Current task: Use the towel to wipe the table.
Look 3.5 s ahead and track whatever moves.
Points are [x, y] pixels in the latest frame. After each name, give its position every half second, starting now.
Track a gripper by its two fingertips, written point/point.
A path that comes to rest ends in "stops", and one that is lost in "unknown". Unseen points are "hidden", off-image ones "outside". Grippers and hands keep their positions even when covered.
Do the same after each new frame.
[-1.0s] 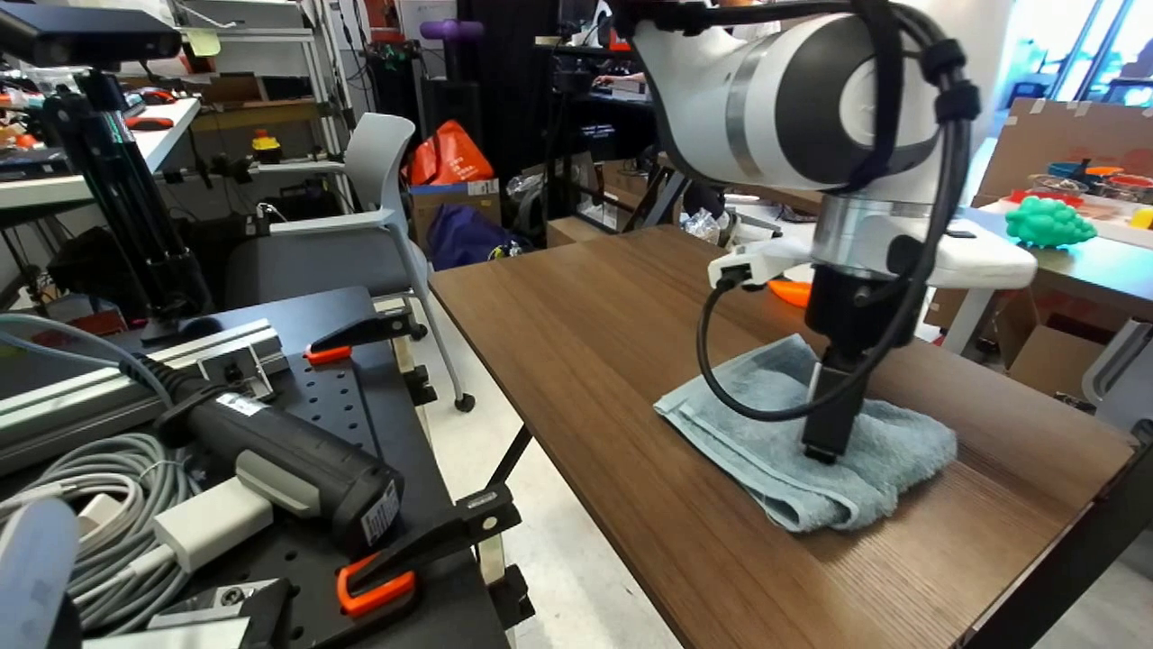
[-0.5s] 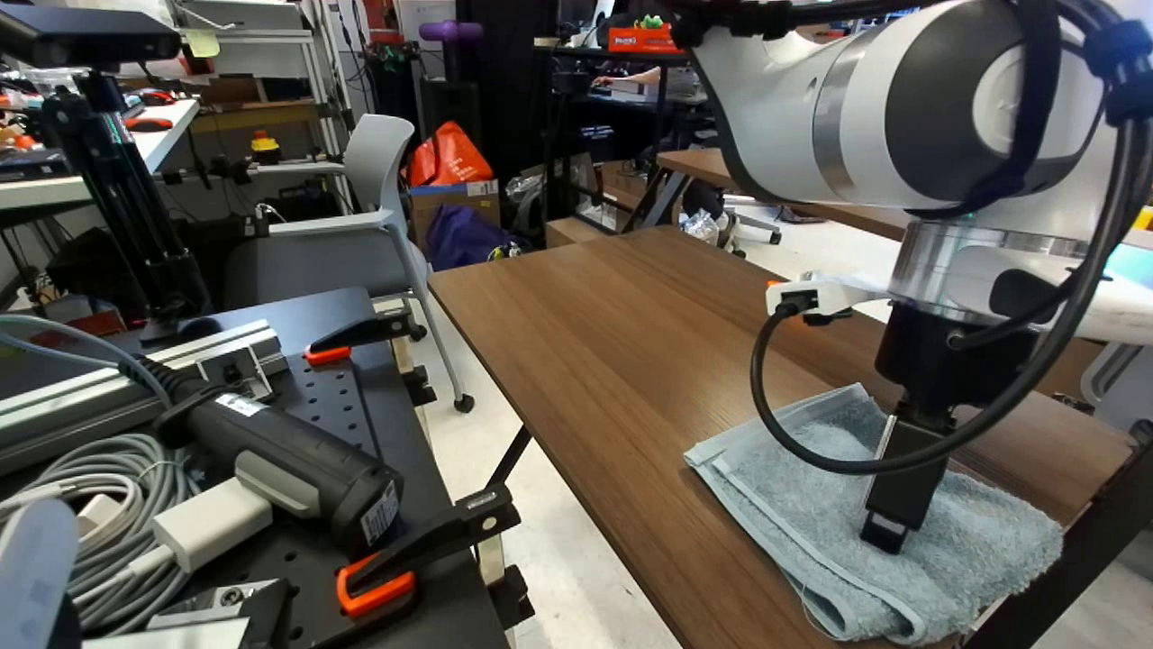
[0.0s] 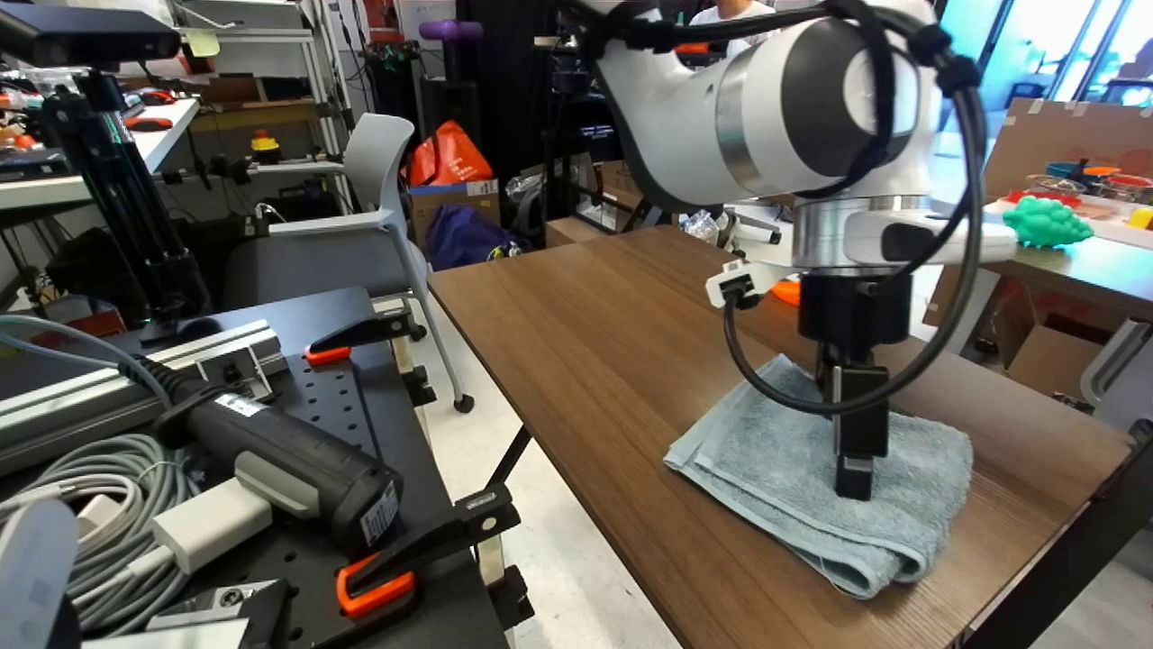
light blue folded towel: [823, 474] [716, 409] [699, 454] [783, 500] [859, 481] [831, 419] [735, 350] [660, 316]
gripper: [852, 497]/[835, 453] [744, 418]/[723, 391] [739, 456]/[719, 430] [814, 556]/[813, 506] [861, 539]/[881, 480] [873, 470]/[885, 405] [757, 386]/[755, 333] [671, 336]/[665, 289]

